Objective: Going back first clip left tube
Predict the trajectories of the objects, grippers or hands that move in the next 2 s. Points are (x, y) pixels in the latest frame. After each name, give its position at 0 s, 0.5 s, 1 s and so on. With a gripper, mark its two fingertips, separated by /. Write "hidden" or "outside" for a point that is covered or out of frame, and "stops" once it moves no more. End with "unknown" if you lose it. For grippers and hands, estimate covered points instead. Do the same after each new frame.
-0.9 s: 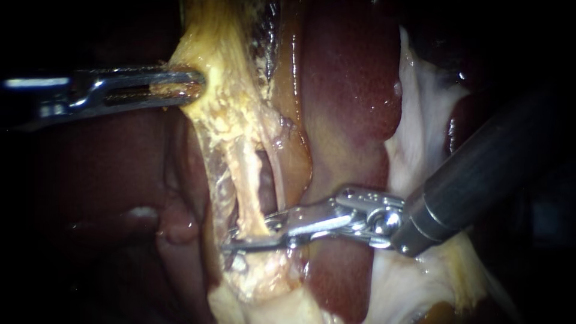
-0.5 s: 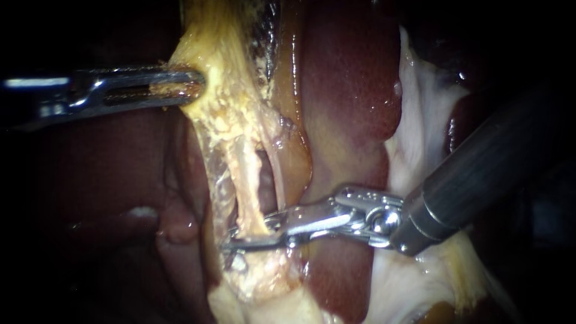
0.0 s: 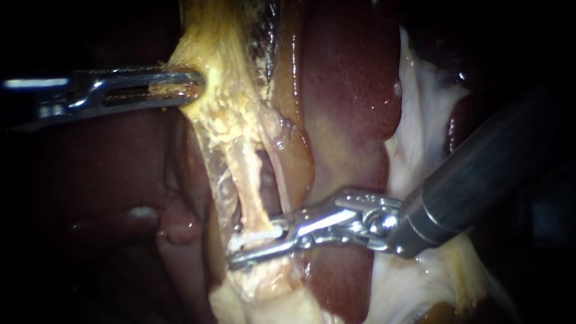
right gripper: (234, 230)/(229, 264) (245, 227)/(246, 267) (277, 202)/(280, 250) (309, 178)/(313, 232) (341, 154)/(347, 214)

